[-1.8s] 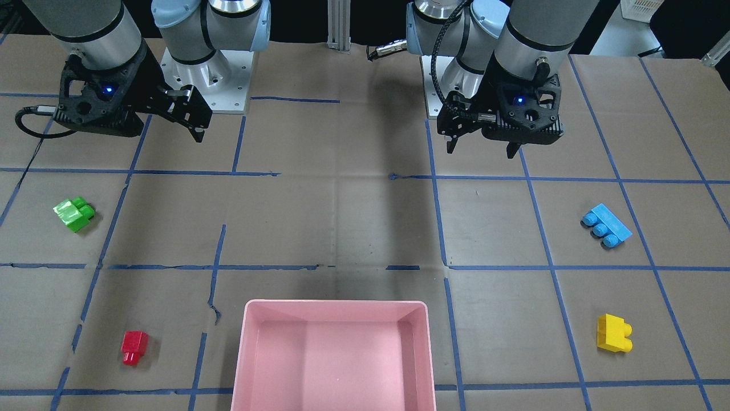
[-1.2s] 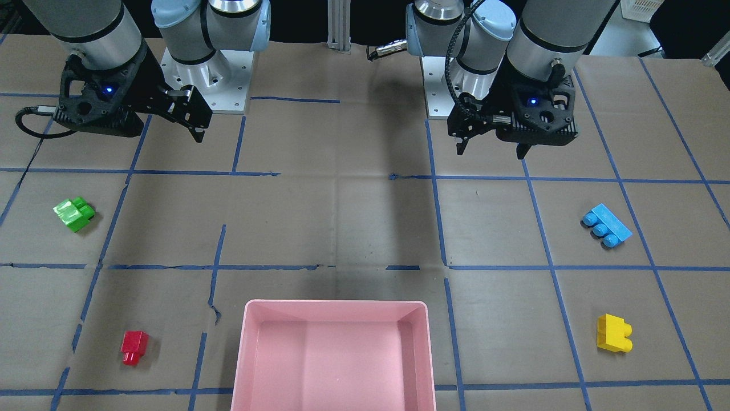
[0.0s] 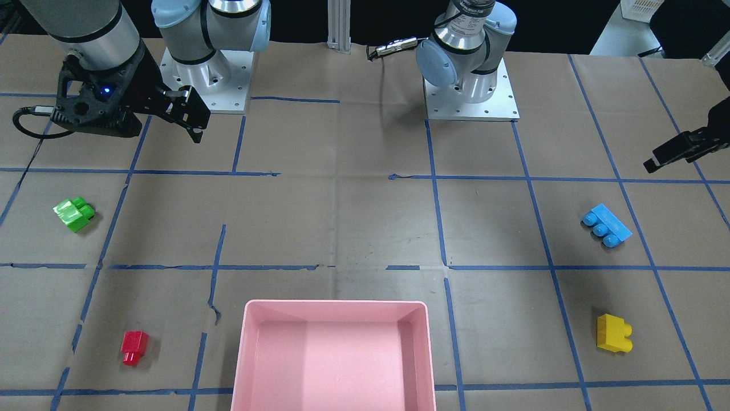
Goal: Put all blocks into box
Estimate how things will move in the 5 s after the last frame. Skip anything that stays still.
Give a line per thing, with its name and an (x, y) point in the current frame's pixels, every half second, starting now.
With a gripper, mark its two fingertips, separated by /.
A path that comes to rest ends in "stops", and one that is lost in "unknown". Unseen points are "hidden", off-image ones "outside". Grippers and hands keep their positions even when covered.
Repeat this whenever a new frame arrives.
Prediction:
blue block: (607, 225) (607, 225) (607, 225) (607, 225) (608, 224) (613, 219) (613, 220) (577, 251) (522, 298) (475, 336) (427, 374)
robot's left gripper: (681, 160)/(645, 170) (658, 179)/(633, 196) (630, 206)/(609, 226) (619, 214)/(600, 235) (613, 214)/(596, 233) (608, 219)/(597, 231) (603, 226)/(600, 229) (586, 237)/(582, 239) (513, 286)/(506, 286) (407, 341)/(400, 339) (397, 359)/(376, 354)
robot's right gripper: (198, 141)/(143, 134) (141, 149)/(89, 136) (33, 147)/outside (8, 158)/outside (30, 179)/outside (56, 196)/(30, 171) (72, 215)/(48, 190) (84, 223)/(60, 198) stops

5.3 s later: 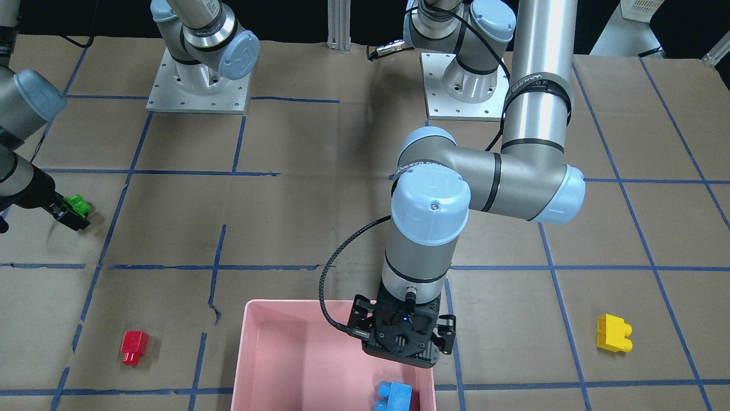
green block: (75, 210) (77, 210) (74, 211) (65, 215) (55, 219) (86, 238) (195, 289) (269, 331) (274, 355) stops
yellow block: (614, 333) (614, 333) (614, 333) (614, 333) (614, 333) (614, 335) (616, 338) (593, 343) (520, 352) (471, 350) (421, 349)
robot's left gripper: (424, 359)/(374, 348) (540, 338)/(488, 338) (619, 310)/(573, 309) (646, 325)/(603, 313) (640, 333)/(599, 320) (628, 340)/(594, 327) (627, 342)/(600, 332) (614, 348)/(584, 336) (536, 355)/(503, 341) (445, 348)/(411, 341) (402, 357)/(363, 349)
robot's right gripper: (86, 225)/(61, 201) (80, 220)/(54, 196) (78, 218)/(56, 197) (76, 217)/(58, 199) (50, 221)/(30, 203) (75, 243)/(47, 225) (198, 290)/(165, 274) (295, 333)/(262, 319) (300, 355)/(256, 339) (211, 362)/(159, 347) (148, 347)/(100, 340)

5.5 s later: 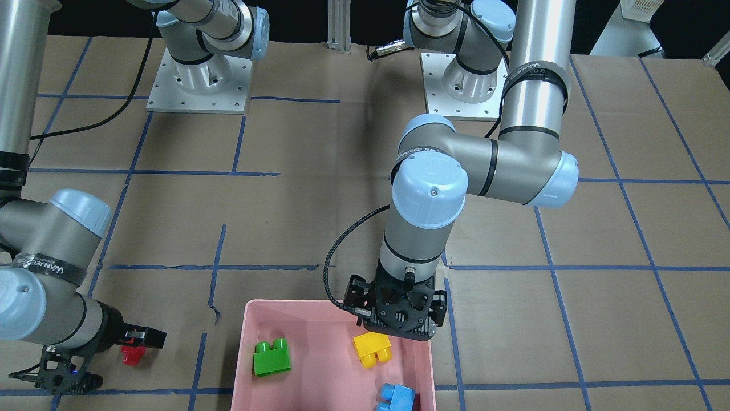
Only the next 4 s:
red block: (135, 347) (133, 347) (139, 346) (163, 344) (187, 342) (248, 355) (302, 368) (309, 370) (316, 372)
robot's left gripper: (414, 328)/(362, 318) (461, 233)/(407, 227) (481, 168)/(425, 164) (494, 144)/(440, 142) (499, 140)/(444, 139) (501, 141)/(447, 139) (507, 143)/(452, 142) stops
robot's right gripper: (160, 343)/(116, 337) (152, 343)/(108, 337) (138, 350)/(117, 347) (119, 352)/(100, 349) (170, 343)/(149, 339) (269, 350)/(250, 345) (304, 364)/(271, 356) (283, 335)/(229, 324) (216, 252)/(159, 245)

